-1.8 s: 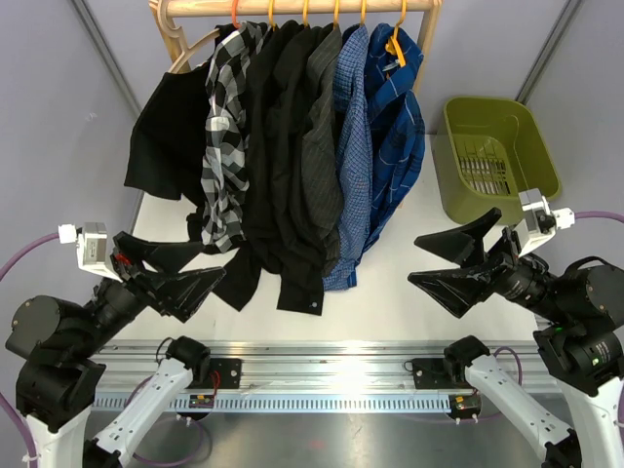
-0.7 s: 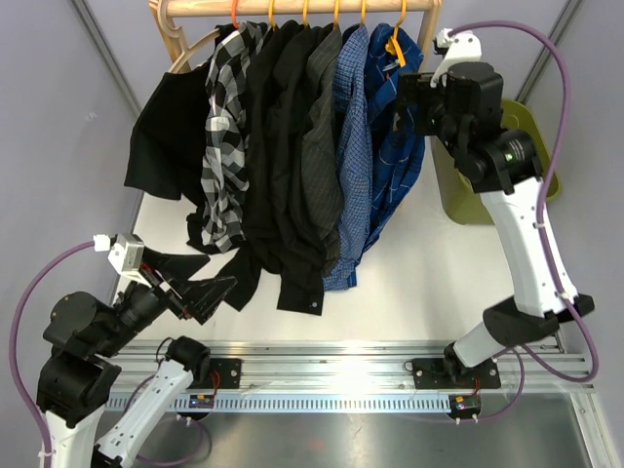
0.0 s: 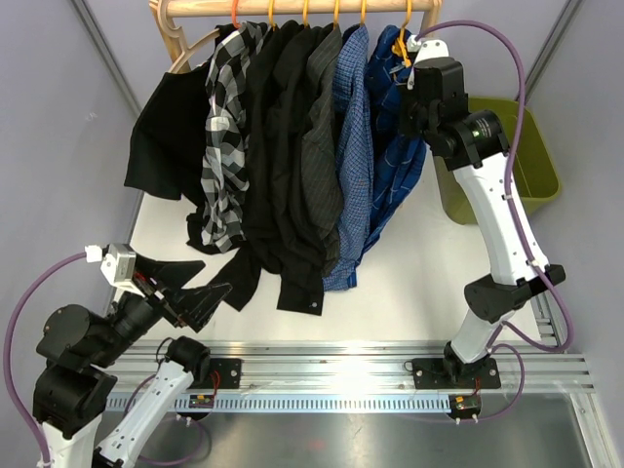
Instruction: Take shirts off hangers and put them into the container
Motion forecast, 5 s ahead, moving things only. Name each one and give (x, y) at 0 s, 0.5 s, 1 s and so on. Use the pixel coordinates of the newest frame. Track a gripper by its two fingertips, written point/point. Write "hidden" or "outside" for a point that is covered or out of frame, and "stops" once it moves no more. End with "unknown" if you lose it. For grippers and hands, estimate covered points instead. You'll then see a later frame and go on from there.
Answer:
dark blue plaid shirt: (393, 138) (394, 138) (417, 160) (437, 198) (426, 237) (416, 276) (414, 282) (414, 283) (414, 283) (414, 264) (414, 272)
orange plastic hanger: (401, 56) (405, 42) (444, 83) (474, 146) (452, 186) (430, 225) (427, 238) (428, 246) (429, 244) (416, 204) (390, 219)
robot's left gripper: (205, 262)/(230, 282) (210, 262)/(234, 280) (213, 260)/(236, 279) (252, 223)/(268, 241) (364, 204)/(385, 233) (426, 187)/(452, 216) (437, 176)/(466, 210) (434, 212)/(452, 235) (435, 212)/(437, 214) (416, 171)/(418, 172) (362, 162)/(364, 163)
robot's right gripper: (406, 116)/(409, 116) (412, 90)/(416, 89) (429, 118)/(433, 117) (456, 230)/(460, 229) (434, 261)/(436, 259) (439, 285)/(441, 283) (443, 295)/(446, 294) (446, 299)/(448, 297) (446, 298)/(449, 297) (437, 291)/(454, 280) (465, 273)/(465, 273)

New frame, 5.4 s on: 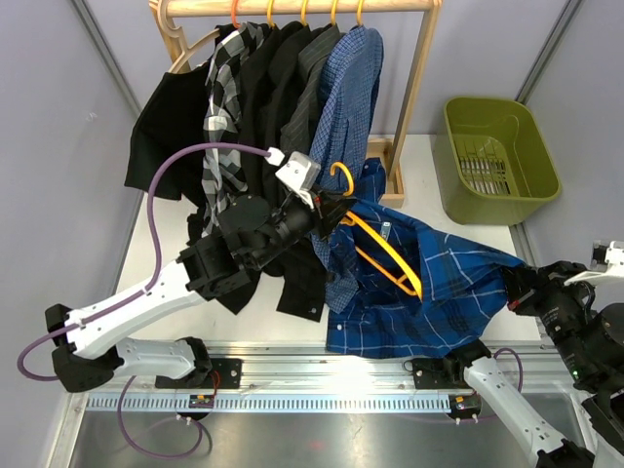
dark blue plaid shirt: (414, 281) (404, 281) (396, 281) (390, 280) stops
orange plastic hanger: (369, 239) (363, 265) (383, 248) (398, 236) (402, 234) (419, 224) (442, 209) (462, 194) (425, 134) (411, 78) (406, 62)
robot's left gripper: (349, 193)/(351, 194) (360, 217)/(361, 218) (392, 201)/(393, 202) (379, 206)/(381, 207) (388, 195)/(389, 196) (395, 201)/(400, 203) (342, 202)/(376, 220) (276, 242)/(305, 258) (264, 259)/(291, 273) (264, 267)/(291, 279) (262, 268)/(289, 280)
robot's right gripper: (507, 260)/(507, 260) (468, 253)/(468, 253) (437, 245)/(467, 247) (451, 252)/(478, 248) (424, 271)/(446, 266) (426, 267)/(430, 266) (479, 252)/(484, 251) (493, 243)/(498, 243) (448, 168)/(453, 168) (429, 110)/(435, 109) (414, 97)/(419, 97)

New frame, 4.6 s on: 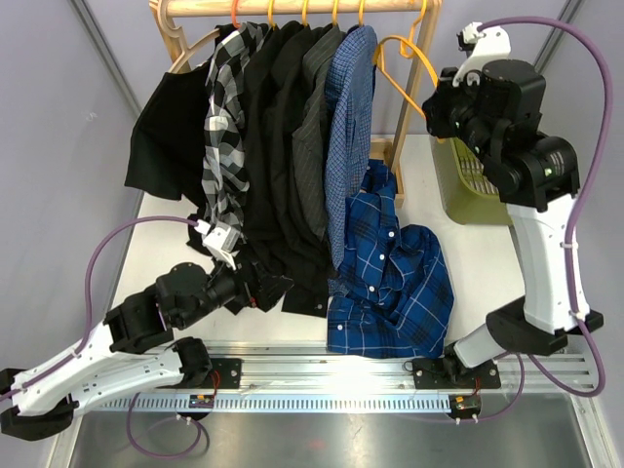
dark blue plaid shirt: (389, 277) (389, 277) (389, 277) (389, 277) (387, 277) (385, 278) (391, 277) (401, 277) (410, 276) (406, 276) (404, 276)
robot's left gripper: (264, 267)/(292, 280) (262, 269)/(288, 281) (258, 272)/(284, 283) (260, 274)/(285, 285) (260, 280)/(286, 290) (256, 281)/(281, 291) (256, 284)/(280, 293) (259, 285)/(282, 294) (263, 286)/(287, 296) (270, 286)/(294, 296) (269, 286)/(293, 296)
robot's right gripper: (428, 105)/(434, 104) (414, 100)/(419, 99) (416, 179)/(458, 180) (395, 259)/(430, 266) (370, 265)/(400, 277) (372, 273)/(398, 283) (405, 280)/(405, 280) (461, 243)/(461, 243) (418, 262)/(434, 268) (384, 263)/(416, 270) (385, 275)/(417, 282)

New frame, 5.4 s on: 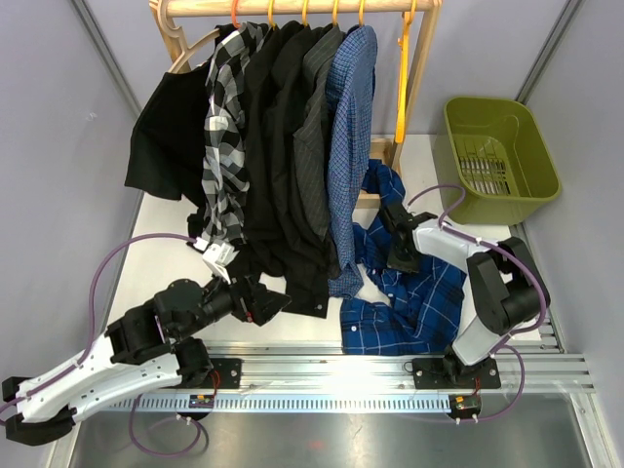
dark blue plaid shirt: (403, 276) (472, 210) (526, 118) (550, 89) (541, 88) (532, 78) (548, 65) (521, 95) (489, 138) (480, 164) (480, 164)
orange plastic hanger: (404, 64) (399, 64) (398, 64) (395, 66) (391, 66) (391, 64) (392, 64) (394, 65) stops
robot's left gripper: (266, 286)/(289, 296) (266, 287)/(289, 298) (270, 283)/(294, 294) (263, 284)/(284, 295) (273, 284)/(295, 294) (274, 286)/(297, 296) (279, 286)/(303, 297) (278, 290)/(299, 299) (281, 291)/(300, 299) (279, 290)/(296, 300) (271, 293)/(286, 304)
robot's right gripper: (402, 274)/(402, 274) (488, 205)/(488, 205) (544, 91)/(545, 91) outside outside (547, 13)/(547, 13) outside (535, 40)/(535, 41) (511, 99)/(511, 99) (477, 158)/(496, 180) (500, 90)/(528, 116)

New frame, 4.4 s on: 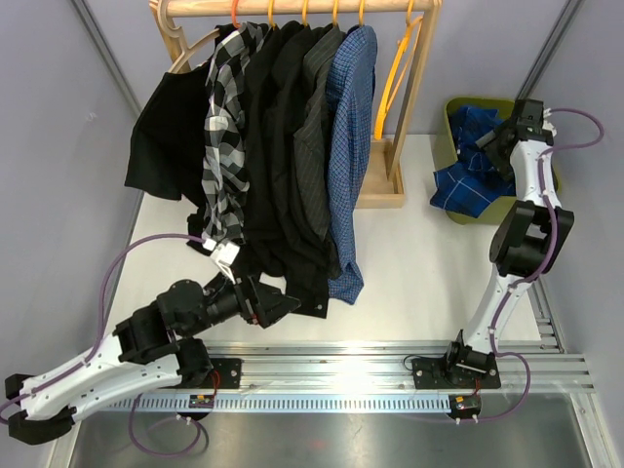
light blue checked shirt: (348, 158) (348, 158) (348, 158) (348, 158) (349, 161) (351, 164) (357, 165) (361, 164) (362, 161) (370, 165) (403, 230)
orange plastic hanger: (357, 60) (357, 60) (357, 60) (357, 60) (357, 60) (357, 60) (363, 58) (365, 54) (363, 49) (370, 63) (393, 146)
robot's left gripper: (281, 291)/(299, 300) (271, 292)/(286, 303) (265, 295)/(282, 307) (262, 295)/(279, 308) (256, 296)/(272, 309) (251, 297)/(264, 310) (250, 299)/(263, 312) (251, 299)/(265, 311) (252, 299)/(266, 311) (252, 299)/(266, 311) (270, 280)/(291, 295)
robot's right gripper: (481, 152)/(497, 174) (493, 105)/(518, 132) (424, 141)/(450, 144) (338, 133)/(370, 125) (340, 113)/(367, 113) (354, 112)/(357, 112) (370, 94)/(376, 93) (387, 72)/(393, 72) (379, 60)/(386, 60) (391, 79)/(398, 78) (442, 173)/(447, 171)

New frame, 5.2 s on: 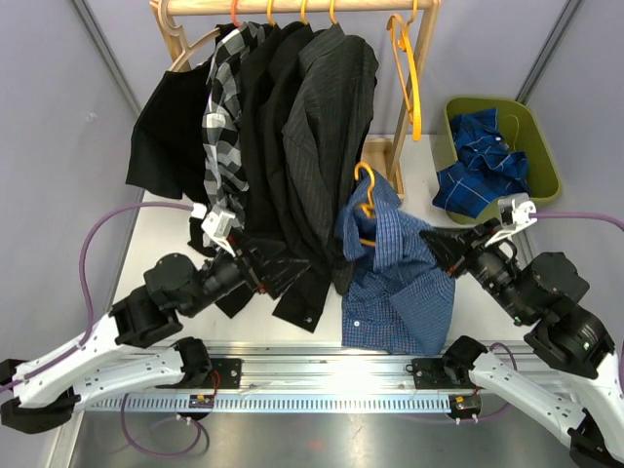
light blue checked shirt: (396, 273) (396, 278) (396, 279) (395, 278) (395, 243) (392, 268) (431, 286) (442, 279) (441, 270) (431, 276) (422, 282)
orange plastic hanger: (375, 222) (375, 238) (374, 239) (373, 233) (366, 177) (348, 236) (357, 252) (337, 261) (325, 260) (350, 244) (374, 228)
robot's left gripper: (285, 245)/(308, 262) (349, 213)/(376, 225) (368, 196)/(395, 204) (382, 187)/(384, 188) (369, 93)/(373, 94) (349, 192)/(353, 193) (330, 211)/(333, 212) (308, 229)/(311, 229) (310, 227)/(311, 228) (292, 222)/(292, 222) (367, 170)/(368, 170)
robot's right gripper: (423, 229)/(427, 227) (424, 251)/(427, 249) (423, 256)/(426, 254) (426, 258)/(429, 256) (424, 272)/(428, 269) (448, 270)/(448, 270) (549, 273)/(549, 273) (597, 258)/(597, 258) (415, 238)/(428, 238) (392, 251)/(419, 241) (385, 260)/(409, 249)

